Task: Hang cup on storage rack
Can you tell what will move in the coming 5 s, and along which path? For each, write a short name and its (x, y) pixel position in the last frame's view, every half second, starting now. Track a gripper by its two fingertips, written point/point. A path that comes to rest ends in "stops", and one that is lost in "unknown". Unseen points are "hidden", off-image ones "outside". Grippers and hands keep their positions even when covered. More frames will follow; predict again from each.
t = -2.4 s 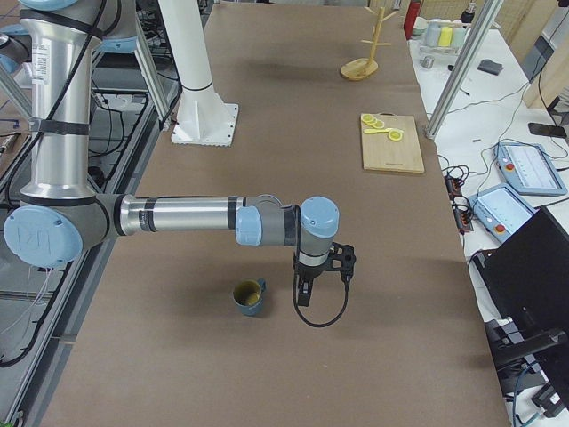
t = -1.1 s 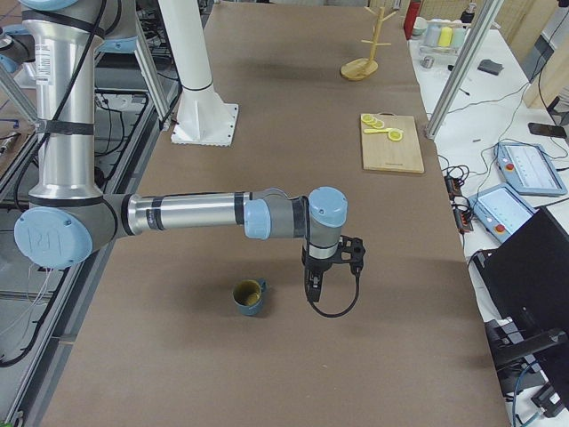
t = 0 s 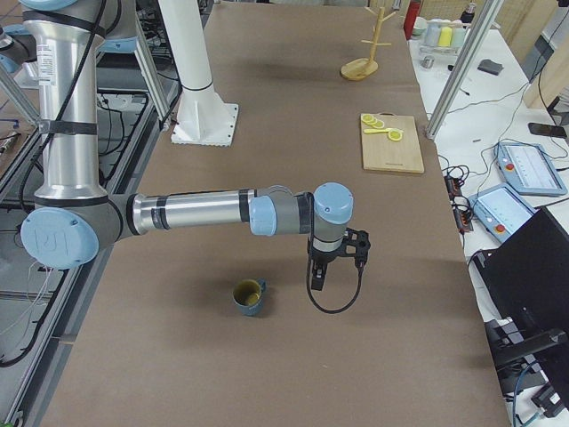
blue mug with yellow inside: (249, 297) (249, 297) (249, 297) (249, 297) (249, 297) (249, 297) (249, 297) (249, 297) (258, 293) (283, 280) (308, 265)
robot's right gripper: (320, 256)/(316, 285) (292, 253)/(277, 280) (263, 250)/(240, 273) (258, 273)/(234, 295) (253, 292)/(228, 314) (253, 297)/(229, 318) (253, 290)/(230, 311) (250, 290)/(228, 312) (244, 297)/(231, 310) (251, 292)/(250, 293) (301, 276)/(300, 278)

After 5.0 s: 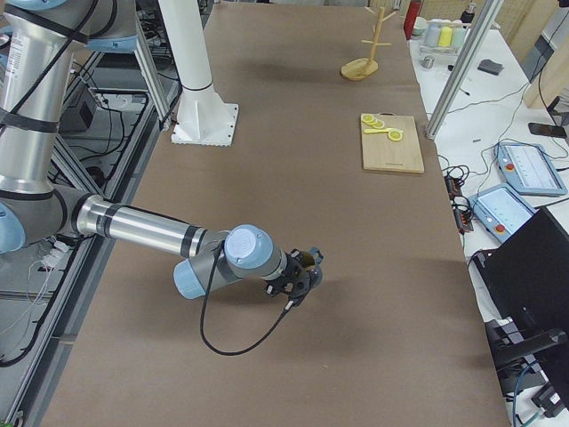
blue mug with yellow inside: (306, 269) (328, 222) (350, 174) (341, 138) (325, 118) (319, 114) (317, 116) stops
robot's right gripper: (295, 279)/(294, 280) (353, 238)/(352, 239) (357, 170)/(358, 171) (333, 127)/(334, 127) (320, 119)/(320, 120) (326, 113)/(327, 113) (322, 115)/(322, 115) (318, 115)/(319, 118) (320, 94)/(327, 107) (332, 93)/(339, 110) (350, 130)/(353, 148)

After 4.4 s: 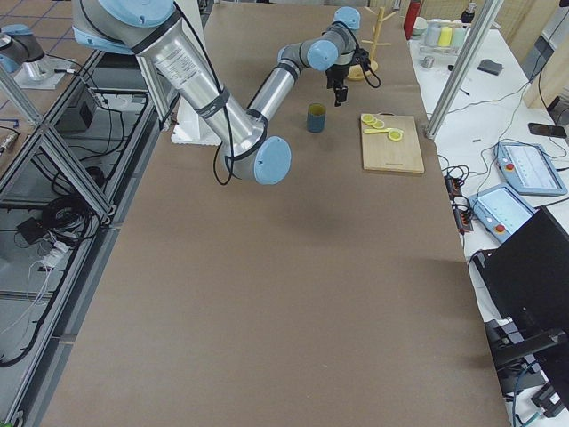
blue mug with yellow inside: (316, 118) (316, 118) (316, 118) (316, 118) (316, 118) (316, 118) (316, 118) (316, 118) (316, 116) (326, 95) (337, 75)
robot's left gripper: outside outside (338, 4)/(326, 6) (340, 47)/(327, 51) (327, 82)/(314, 86) (317, 94)/(303, 97) (320, 102)/(306, 105) (316, 105)/(305, 108) (309, 109)/(305, 109) (318, 88)/(315, 88) (329, 65)/(327, 63)
robot's right gripper: (328, 89)/(336, 105) (346, 120)/(349, 138) (362, 168)/(366, 189) (359, 196)/(361, 219) (357, 200)/(360, 223) (358, 199)/(360, 222) (358, 198)/(360, 220) (359, 197)/(361, 220) (359, 197)/(361, 220) (358, 196)/(360, 218) (358, 192)/(361, 214)

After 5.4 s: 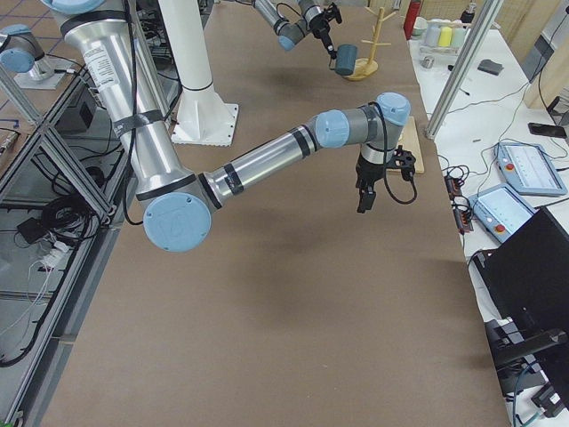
blue mug with yellow inside: (346, 60) (359, 51) (369, 44) (370, 40) (371, 36) (371, 31) (372, 27) (375, 24) (377, 21) (380, 20) (383, 19)
robot's left gripper: (335, 57)/(334, 54) (351, 47)/(351, 45) (357, 42)/(358, 39) (359, 35)/(361, 32) (368, 22)/(370, 18) (367, 19)/(369, 14) (360, 23)/(362, 18) (363, 19)/(365, 14) (366, 18)/(367, 13) (368, 18)/(369, 14) (371, 19)/(372, 14)
robot's right gripper: (359, 188)/(361, 211) (359, 184)/(361, 207) (359, 179)/(360, 201) (358, 178)/(360, 200) (355, 172)/(355, 193) (353, 168)/(353, 190) (351, 171)/(351, 192) stops

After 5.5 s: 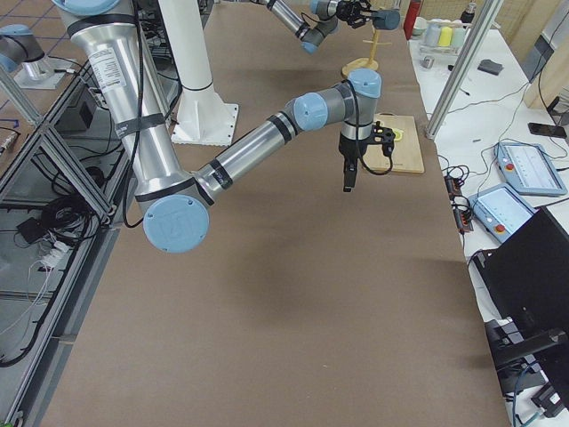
blue mug with yellow inside: (386, 19) (384, 22) (382, 24) (380, 25) (380, 24) (379, 24) (379, 23) (379, 25) stops
robot's left gripper: (375, 17)/(376, 12) (375, 18)/(376, 13) (371, 22)/(373, 17) (371, 22)/(372, 18) (370, 22)/(372, 17) (370, 21)/(371, 17) (369, 21)/(371, 16) (369, 21)/(370, 16) (365, 26)/(371, 10) (363, 24)/(370, 6) (347, 11)/outside

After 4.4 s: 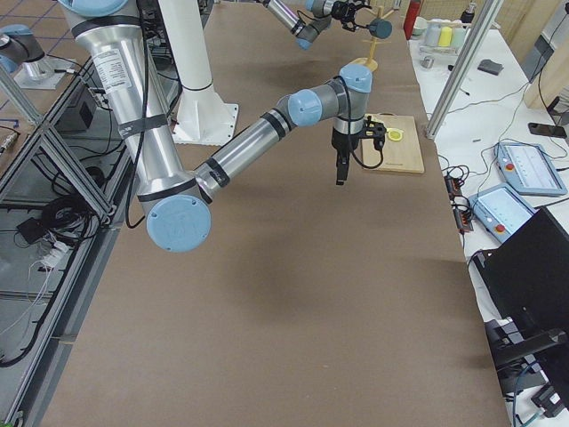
robot's left gripper: (364, 25)/(371, 8) (351, 15)/outside outside outside outside outside outside outside outside outside/(318, 2) outside/(316, 1)
robot's right gripper: (340, 164)/(340, 184) (339, 165)/(339, 185) (337, 167)/(336, 187) (330, 197)/(330, 219) (333, 251)/(331, 279) (332, 279)/(328, 310) stops

